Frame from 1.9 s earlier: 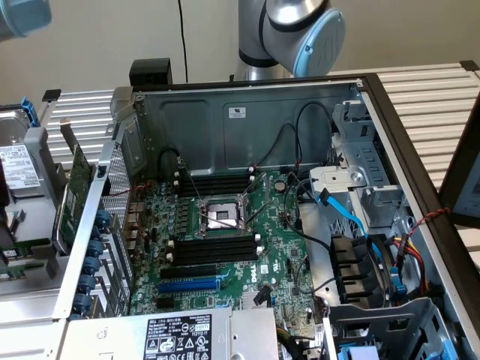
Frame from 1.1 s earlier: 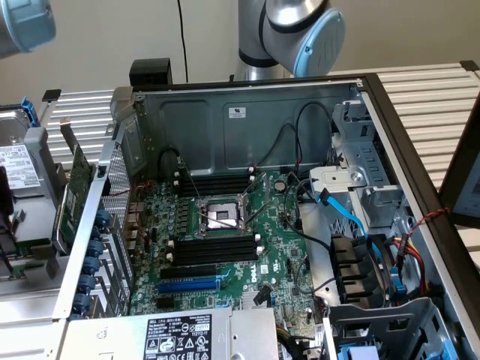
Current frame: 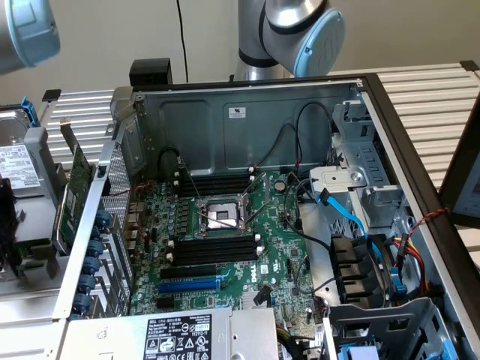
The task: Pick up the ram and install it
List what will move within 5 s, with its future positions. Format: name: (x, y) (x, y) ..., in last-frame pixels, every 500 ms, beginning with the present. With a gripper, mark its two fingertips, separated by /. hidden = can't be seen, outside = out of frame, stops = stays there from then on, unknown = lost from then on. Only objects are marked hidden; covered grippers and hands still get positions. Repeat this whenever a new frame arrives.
green RAM stick: (4, 272) (3, 269) (3, 262) (2, 250) (2, 237) (1, 224) (1, 211) (1, 197) (1, 185) (1, 173) (1, 161)

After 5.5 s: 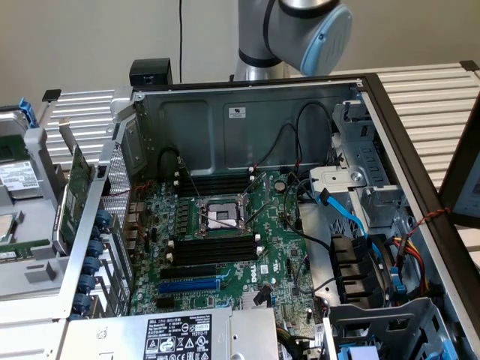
green RAM stick: (1, 149) (5, 148) (9, 146) (13, 145) (32, 144) (52, 143) (70, 143) (89, 144) (110, 148) (130, 148) (149, 145)
black two-finger gripper: outside outside outside (25, 142)/(27, 139) (45, 141)/(47, 137) (65, 140)/(67, 136) (85, 139)/(87, 136) (106, 141)/(107, 137) (128, 145)/(129, 141) (148, 145)/(148, 141) (166, 142)/(167, 138)

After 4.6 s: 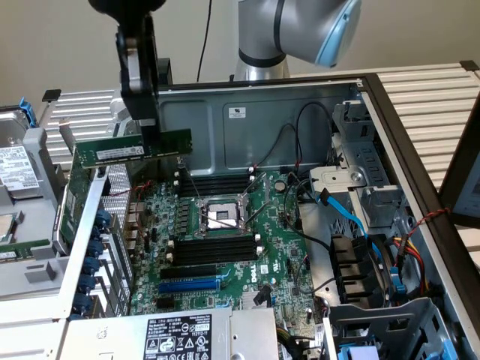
green RAM stick: (134, 148) (153, 145) (170, 140) (183, 133) (188, 131) (190, 132) (193, 132) (195, 132) (197, 134) (200, 140) (200, 142)
black two-finger gripper: (151, 145)/(152, 141) (170, 141)/(171, 137) (187, 136)/(188, 132) (201, 130)/(201, 126) (205, 128)/(205, 124) (207, 128)/(207, 124) (210, 128)/(210, 124) (212, 128)/(212, 124) (213, 131)/(213, 127) (215, 137)/(215, 133) (216, 139)/(216, 135)

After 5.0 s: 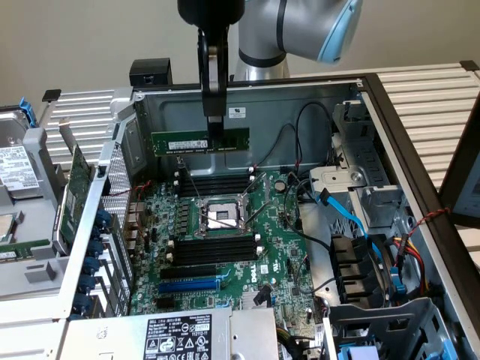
green RAM stick: (200, 142) (201, 143) (201, 143) (201, 143) (201, 143) (202, 147) (203, 152) (205, 158) (206, 162) (206, 166) (207, 171)
black two-finger gripper: (216, 139)/(216, 135) (216, 140)/(216, 136) (216, 140)/(216, 137) (216, 140)/(216, 137) (216, 140)/(216, 137) (216, 144)/(216, 141) (217, 149)/(217, 145) (219, 155)/(219, 151) (220, 159)/(220, 155) (221, 162)/(221, 159) (221, 167)/(221, 164)

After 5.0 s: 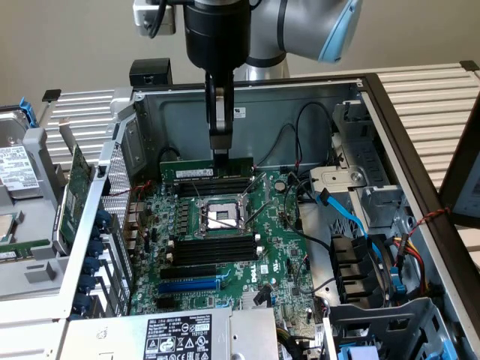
green RAM stick: (207, 171) (208, 177) (208, 183) (208, 187) (208, 190) (209, 193) (209, 196) (210, 199) (211, 203) (211, 209) (212, 209)
black two-finger gripper: (221, 167)/(221, 164) (221, 174)/(221, 170) (222, 179)/(222, 176) (222, 184)/(222, 181) (222, 187)/(222, 184) (223, 191)/(223, 187) (223, 193)/(223, 190) (223, 196)/(223, 192) (223, 201)/(223, 197) (224, 206)/(224, 202) (225, 207)/(225, 203)

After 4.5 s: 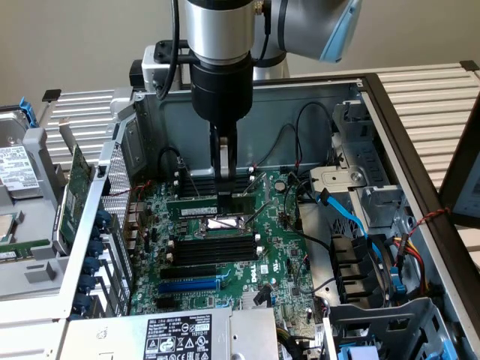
green RAM stick: (211, 209) (212, 209) (213, 209) (214, 211) (214, 214) (214, 217) (214, 220) (214, 222) (214, 224) stops
black two-finger gripper: (224, 206)/(224, 202) (225, 207)/(225, 203) (226, 207)/(226, 203) (227, 209)/(227, 205) (227, 212)/(227, 208) (227, 215)/(227, 211) (227, 218)/(227, 214) (227, 220)/(227, 216) (227, 222)/(227, 218) stops

